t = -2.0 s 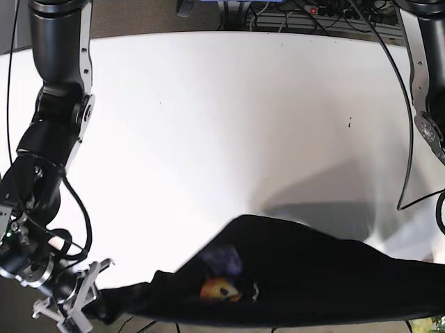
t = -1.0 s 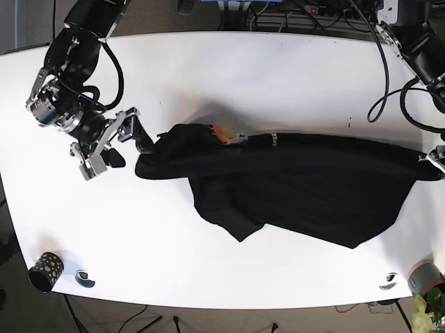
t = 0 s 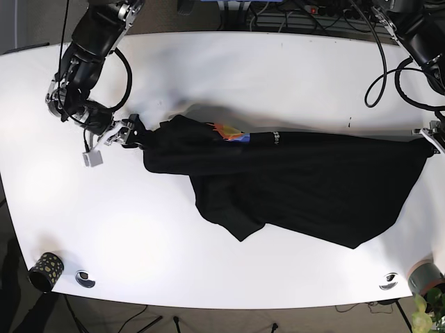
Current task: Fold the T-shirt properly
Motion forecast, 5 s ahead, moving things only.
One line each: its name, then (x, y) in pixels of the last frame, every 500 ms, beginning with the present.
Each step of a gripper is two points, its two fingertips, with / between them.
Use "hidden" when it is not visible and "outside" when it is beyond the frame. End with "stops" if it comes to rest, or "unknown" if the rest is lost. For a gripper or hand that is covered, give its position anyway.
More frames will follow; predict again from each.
black printed T-shirt: (292, 174) (291, 173) (291, 172) (277, 172) (263, 200) (262, 250) (255, 288) (246, 266) (262, 211) (260, 175) (258, 163)
robot's left gripper: (435, 154)/(435, 154) (435, 154)/(435, 154) (435, 154)/(435, 154) (439, 181)/(439, 181) (401, 254)/(401, 254) (414, 321)/(414, 321) outside outside (434, 213)/(433, 213) (432, 150)/(431, 150) (434, 143)/(434, 143)
robot's right gripper: (151, 149)/(135, 147) (164, 161)/(151, 158) (160, 157)/(159, 157) (129, 152)/(128, 152) (106, 215)/(105, 215) (88, 293)/(87, 293) outside (91, 269)/(89, 269) (116, 172)/(115, 173) (135, 116)/(133, 117) (135, 95)/(129, 97)

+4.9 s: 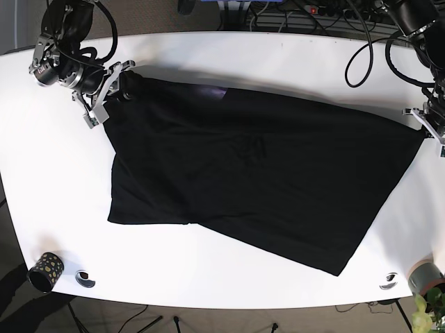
black printed T-shirt: (259, 164) (254, 162) (252, 161) (249, 163) (242, 165) (239, 165) (239, 165) (239, 165) (239, 165) (242, 163) (257, 155)
robot's left gripper: (431, 139)/(431, 139) (428, 171)/(427, 171) (426, 179)/(426, 179) (412, 205)/(411, 205) (394, 215)/(393, 215) (385, 222)/(368, 219) (419, 198)/(399, 198) (422, 189)/(402, 189) (407, 185)/(387, 183) (402, 179)/(383, 177) (394, 177)/(393, 176)
robot's right gripper: (134, 96)/(128, 99) (139, 95)/(126, 100) (147, 100)/(129, 105) (141, 98)/(140, 98) (139, 86)/(138, 86) (135, 86)/(134, 87) (135, 86)/(134, 87) (134, 88)/(133, 89) stops

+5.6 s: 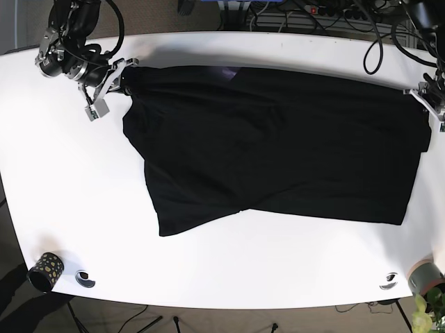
black printed T-shirt: (275, 144) (276, 133) (276, 130) (276, 130) (275, 131) (272, 133) (269, 135) (268, 135) (267, 135) (270, 131) (275, 127)
robot's left gripper: (425, 111)/(424, 111) (423, 81)/(422, 81) (437, 92)/(419, 88) (429, 92)/(410, 87) (425, 87)/(406, 83) (423, 87)/(405, 84) (421, 86)/(403, 82) (427, 91)/(408, 88) (416, 96)/(398, 93) (417, 77)/(399, 73) (437, 100)/(417, 96)
robot's right gripper: (136, 92)/(135, 92) (127, 95)/(126, 96) (146, 100)/(126, 108) (178, 111)/(160, 119) (174, 112)/(170, 115) (155, 124)/(154, 125) (139, 134)/(138, 134) (143, 127)/(127, 132) (137, 163)/(119, 167) (141, 187)/(125, 187) (176, 189)/(159, 190)

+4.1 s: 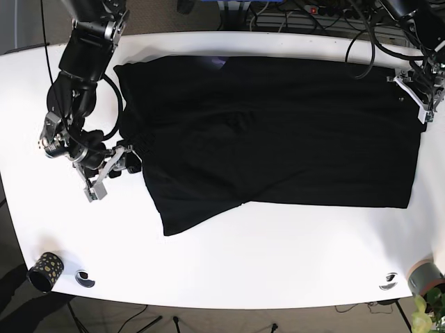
black printed T-shirt: (267, 135) (271, 130) (275, 127) (275, 127) (275, 127) (275, 127) (274, 127) (272, 127) (270, 129) (269, 123) (270, 114)
robot's left gripper: (416, 92)/(398, 90) (418, 77)/(400, 73) (439, 109)/(420, 106) outside/(431, 154) (439, 165)/(421, 169) (431, 173)/(413, 178) (428, 169)/(410, 174) (411, 180)/(403, 182) (407, 190)/(406, 190) (418, 180)/(417, 180) (427, 154)/(426, 154)
robot's right gripper: (136, 171)/(118, 175) (147, 184)/(130, 184) (178, 192)/(162, 193) (173, 189)/(172, 189) (172, 192)/(171, 192) (172, 191)/(172, 191) (173, 190)/(172, 190) (167, 190)/(167, 190) (158, 206)/(157, 206) (137, 206)/(136, 206) (135, 170)/(134, 171)

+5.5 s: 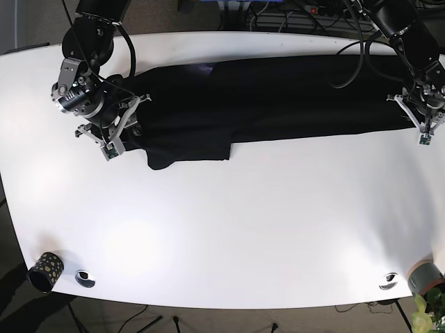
black printed T-shirt: (254, 105) (253, 105) (253, 105) (254, 105) (255, 105) (256, 105) (253, 112) (247, 125) (241, 137) (242, 142) (242, 142)
robot's left gripper: (422, 122)/(411, 119) (425, 138)/(405, 133) (401, 122)/(383, 116) (400, 121)/(382, 115) (397, 122)/(379, 116) (397, 129)/(380, 124) (399, 148)/(380, 142) (398, 116)/(380, 110) (372, 150)/(354, 145) (407, 149)/(381, 149) (397, 141)/(373, 144)
robot's right gripper: (137, 134)/(127, 138) (158, 148)/(123, 160) (170, 161)/(140, 166) (168, 158)/(167, 159) (149, 152)/(148, 152) (135, 124)/(133, 124) (163, 126)/(138, 136) (179, 108)/(158, 116) (151, 148)/(132, 152) (142, 149)/(123, 153) (147, 150)/(129, 153)

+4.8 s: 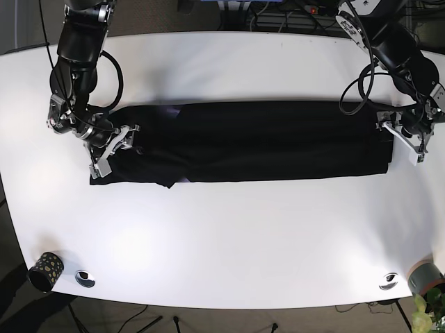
black printed T-shirt: (242, 142) (242, 142) (244, 139) (226, 141) (210, 143) (208, 143) (208, 143) (208, 143) (209, 143) (210, 143) (186, 149)
robot's left gripper: (403, 137)/(379, 139) (389, 146)/(370, 149) (384, 141)/(380, 141) (324, 153)/(320, 151) (278, 157)/(275, 155) (271, 163)/(251, 154) (249, 183)/(228, 171) (309, 163)/(288, 155) (315, 146)/(295, 140) (313, 146)/(293, 140) (291, 154)/(273, 150)
robot's right gripper: (147, 150)/(127, 153) (147, 150)/(129, 153) (147, 149)/(129, 152) (147, 148)/(130, 152) (150, 149)/(133, 152) (151, 149)/(133, 152) (150, 152)/(133, 155) (92, 170)/(76, 166) (108, 153)/(94, 147) (133, 157)/(122, 153) (94, 165)/(92, 165)

